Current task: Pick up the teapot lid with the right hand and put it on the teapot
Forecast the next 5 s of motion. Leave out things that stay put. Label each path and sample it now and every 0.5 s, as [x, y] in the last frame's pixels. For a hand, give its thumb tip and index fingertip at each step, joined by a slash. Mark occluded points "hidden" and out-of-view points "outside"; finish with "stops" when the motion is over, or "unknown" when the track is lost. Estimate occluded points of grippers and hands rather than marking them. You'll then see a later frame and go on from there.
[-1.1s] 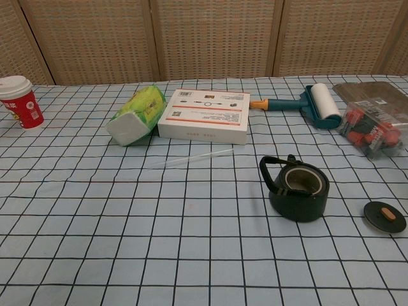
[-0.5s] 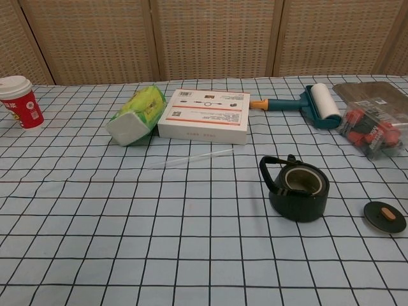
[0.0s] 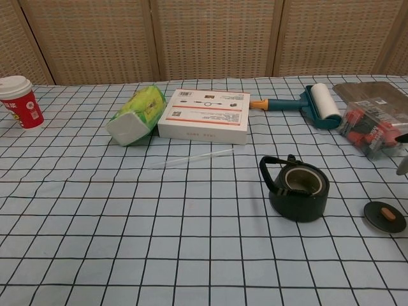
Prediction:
round black teapot lid with wooden knob: [384, 217] [384, 217] [384, 217] [385, 218] [384, 217] [375, 199] [364, 164] [333, 162] [312, 174] [304, 173] [303, 177]
right five-fingered robot hand: [407, 224]/[400, 173] [405, 238]/[365, 186] [395, 235]/[360, 189] [394, 237]/[364, 197] [391, 237]/[367, 201] [381, 219]/[360, 182] [369, 185]/[349, 147] [338, 182]/[318, 146] [316, 193]/[298, 157] [310, 190]/[290, 154] [316, 191]/[289, 153]

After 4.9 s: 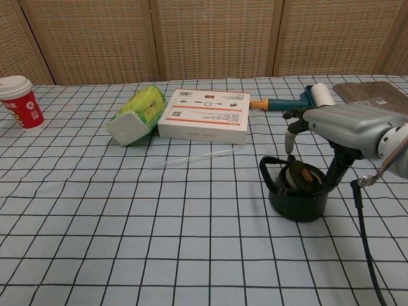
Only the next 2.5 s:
right five-fingered robot hand: [316, 191]/[289, 152] [321, 187]/[294, 151] [325, 187]/[298, 155] [321, 198]/[296, 168] [320, 199]/[293, 166] [322, 192]/[292, 156]

